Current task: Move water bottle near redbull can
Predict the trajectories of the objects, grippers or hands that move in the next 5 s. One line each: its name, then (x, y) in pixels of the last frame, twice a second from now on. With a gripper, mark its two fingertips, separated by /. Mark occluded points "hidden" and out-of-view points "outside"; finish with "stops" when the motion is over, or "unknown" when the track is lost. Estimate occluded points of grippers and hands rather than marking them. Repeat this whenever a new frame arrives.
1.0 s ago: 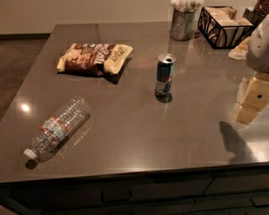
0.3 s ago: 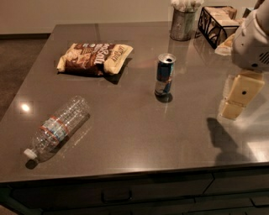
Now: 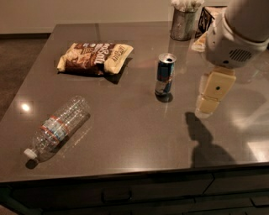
clear plastic water bottle: (59, 127) (59, 127) (59, 127) (59, 127) (59, 127) (59, 127) (59, 127) (58, 127) (57, 127) (63, 119) (77, 108)
robot gripper: (202, 115)/(203, 91) (163, 113)/(165, 88) (134, 116)/(136, 91) (112, 128)/(109, 100) (95, 139)/(87, 108) (87, 144)/(75, 113) (83, 146)/(69, 116) (78, 138)/(67, 118) (72, 131)/(66, 120) (78, 124)/(72, 113) (90, 115)/(85, 105)

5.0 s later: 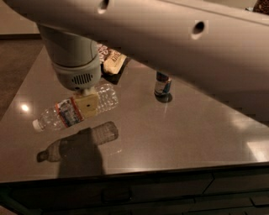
clear plastic water bottle: (77, 108) (99, 99) (115, 90) (129, 86) (144, 89) (153, 93) (157, 94) (160, 94) (163, 97) (166, 98) (167, 98)
robot gripper: (90, 115)/(85, 105) (111, 108)/(108, 97) (125, 98)/(124, 88) (139, 94)/(139, 84) (153, 98)/(153, 87) (162, 103)/(162, 92) (165, 103)/(165, 92) (166, 104)/(167, 93) (169, 106)/(170, 95) (171, 108)/(173, 97) (173, 113)/(176, 94)

